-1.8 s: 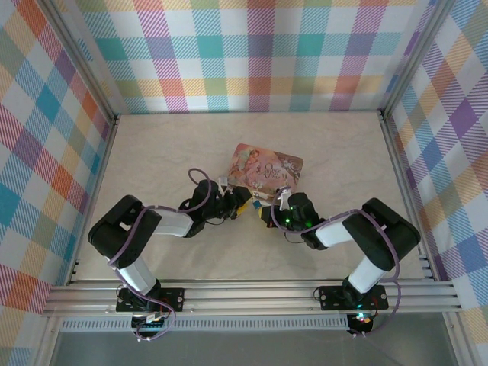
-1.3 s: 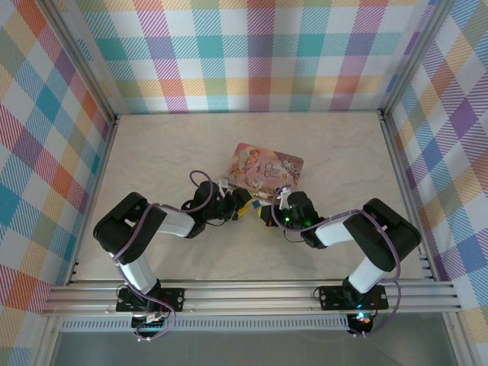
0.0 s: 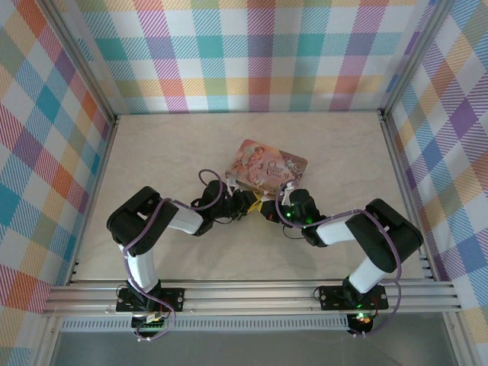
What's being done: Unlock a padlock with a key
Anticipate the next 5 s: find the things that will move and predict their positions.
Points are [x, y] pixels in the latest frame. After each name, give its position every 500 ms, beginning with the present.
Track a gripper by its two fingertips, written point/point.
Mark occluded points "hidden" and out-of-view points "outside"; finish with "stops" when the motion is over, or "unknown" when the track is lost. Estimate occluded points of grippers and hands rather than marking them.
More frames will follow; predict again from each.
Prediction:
robot's right gripper: [261, 203]/[261, 203] [261, 202]/[263, 203] [267, 200]/[274, 201] [275, 190]/[298, 182] [272, 192]/[295, 173] [266, 210]/[280, 186] [265, 210]/[270, 196] [265, 208]/[269, 198] [265, 206]/[267, 201] [267, 201]/[267, 201] [267, 201]/[267, 201]

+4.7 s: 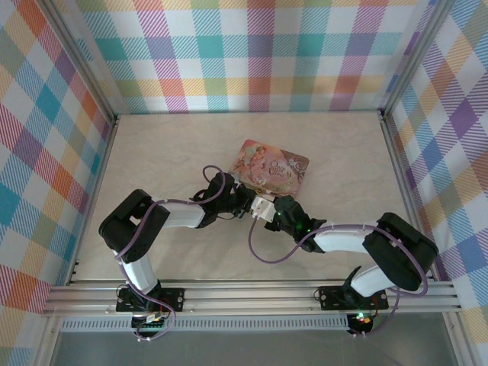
pink illustrated tin box: [269, 172] [269, 172] [269, 171] [269, 171] [270, 171] [270, 172] [269, 172] [269, 172] [266, 174] [261, 176] [258, 178]
small blue padlock: [259, 197] [260, 197] [261, 197] [264, 197] [265, 198] [265, 200] [265, 200] [262, 200] [263, 203] [266, 204] [269, 205]
small silver key: hidden hidden [265, 202] [268, 203] [268, 205] [269, 207] [268, 206] [263, 207] [264, 209] [267, 211] [270, 212]
robot's left gripper: [261, 196]/[262, 195] [261, 195]/[262, 194] [261, 194]/[262, 193] [262, 197]/[265, 193] [249, 194]/[257, 184] [221, 178]/[236, 167] [222, 168]/[240, 158] [229, 167]/[245, 160] [228, 172]/[242, 166] [223, 183]/[237, 177] [223, 191]/[238, 184]
robot's right gripper: [267, 201]/[267, 201] [266, 200]/[266, 200] [267, 199]/[267, 199] [269, 200]/[270, 200] [273, 202]/[273, 202] [274, 206]/[274, 206] [274, 206]/[274, 206] [274, 206]/[277, 207] [280, 199]/[284, 201] [280, 187]/[285, 187] [277, 198]/[283, 196]

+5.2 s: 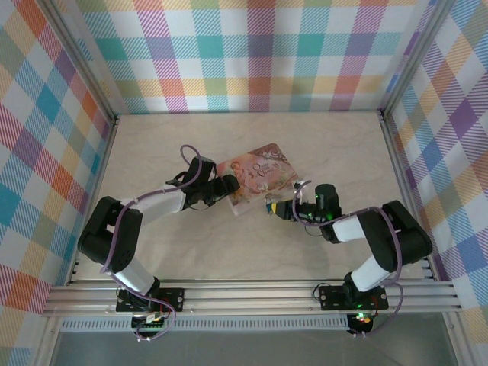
robot's left gripper: [224, 191]/[238, 184] [224, 191]/[238, 184] [224, 191]/[238, 184] [224, 191]/[238, 184] [224, 192]/[238, 185] [224, 192]/[238, 185] [224, 192]/[238, 185] [223, 193]/[238, 186] [225, 196]/[240, 190] [227, 197]/[242, 192] [228, 199]/[243, 193]
robot's right gripper: [274, 202]/[280, 200] [271, 202]/[276, 201] [270, 204]/[274, 203] [271, 202]/[272, 202] [270, 199]/[275, 197] [269, 201]/[273, 198] [269, 199]/[270, 198] [273, 198]/[273, 198] [276, 197]/[276, 197] [278, 195]/[278, 195] [279, 193]/[279, 193]

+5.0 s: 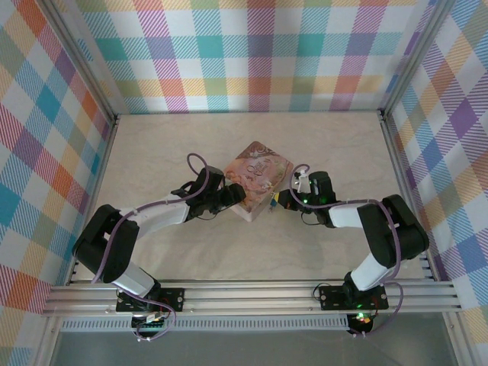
small blue padlock: [274, 201] [274, 199] [283, 190] [286, 200] [282, 229] [281, 241] stops
small silver key: [271, 209] [271, 206] [279, 196] [283, 207] [279, 237] [280, 250] stops
robot's left gripper: [228, 199]/[243, 193] [228, 199]/[243, 193] [227, 200]/[243, 194] [220, 198]/[235, 191] [206, 196]/[228, 188] [199, 195]/[222, 188] [186, 191]/[210, 181] [139, 186]/[164, 170] [126, 193]/[153, 179] [141, 191]/[168, 185] [154, 178]/[181, 177]
robot's right gripper: [279, 193]/[279, 193] [280, 191]/[280, 191] [288, 179]/[288, 179] [295, 186]/[295, 187] [279, 223]/[280, 223] [284, 230]/[286, 231] [291, 218]/[298, 219] [320, 180]/[345, 187] [335, 180]/[361, 185] [329, 177]/[354, 179] [328, 176]/[354, 178]

